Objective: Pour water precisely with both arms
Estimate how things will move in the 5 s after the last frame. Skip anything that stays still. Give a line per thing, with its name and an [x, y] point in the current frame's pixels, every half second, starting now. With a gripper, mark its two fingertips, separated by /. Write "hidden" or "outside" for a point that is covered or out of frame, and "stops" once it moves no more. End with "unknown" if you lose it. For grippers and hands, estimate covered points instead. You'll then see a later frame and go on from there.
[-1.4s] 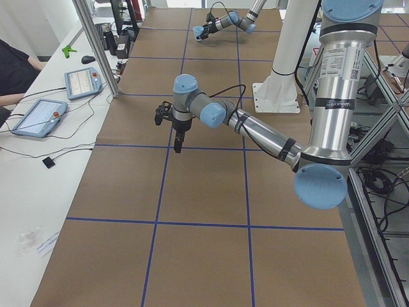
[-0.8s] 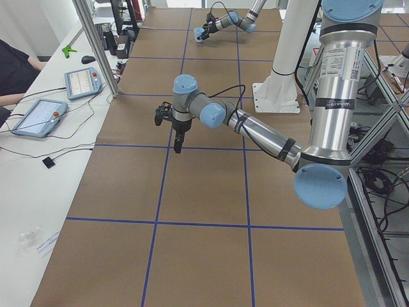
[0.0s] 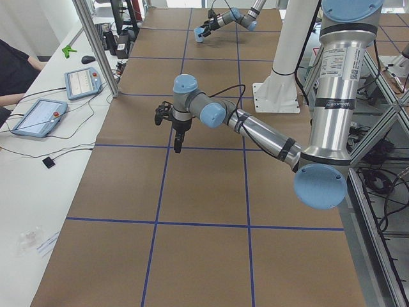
robot's left gripper: [178, 152]/[182, 137] [178, 152]/[182, 137] [178, 151]/[182, 136] [178, 150]/[182, 135] [176, 140]/[180, 125] [183, 110]/[184, 96] [190, 96]/[189, 84] [190, 98]/[190, 86] [190, 103]/[190, 91] [191, 102]/[191, 96] [192, 98]/[192, 98]
robot's right gripper: [199, 36]/[200, 28] [199, 35]/[199, 27] [199, 33]/[199, 26] [197, 29]/[197, 21] [189, 17]/[189, 10] [183, 4]/outside [187, 2]/outside [193, 4]/outside stops

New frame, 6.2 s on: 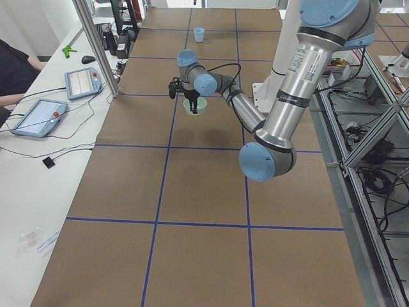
pale green bowl: [195, 106] [200, 132] [207, 158] [212, 177] [214, 185] [215, 189] stops
robot's left gripper: [195, 112]/[195, 112] [199, 140]/[199, 140] [207, 167]/[207, 167] [212, 190]/[212, 189] [213, 196]/[213, 196] [214, 201]/[214, 197] [207, 198]/[209, 182] [190, 181]/[195, 163] [158, 189]/[168, 170] [165, 214]/[173, 192] [176, 227]/[184, 204]
robot's right gripper: [195, 5]/[195, 0] [196, 5]/[195, 1] [195, 5]/[195, 1] [195, 5]/[195, 1] [196, 6]/[195, 1] [196, 6]/[195, 1] [196, 6]/[195, 1] [196, 6]/[196, 1] [197, 6]/[197, 2] [200, 6]/[200, 2] [206, 4]/outside

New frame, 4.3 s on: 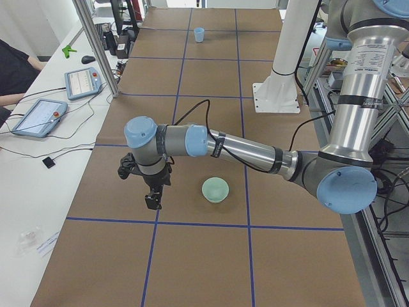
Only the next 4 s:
robot's left gripper: [159, 207]/[168, 185] [175, 224]/[182, 202] [177, 225]/[184, 203] [177, 220]/[182, 197] [179, 223]/[184, 200] stops
robot's right gripper: [198, 7]/[199, 2] [204, 5]/outside stops

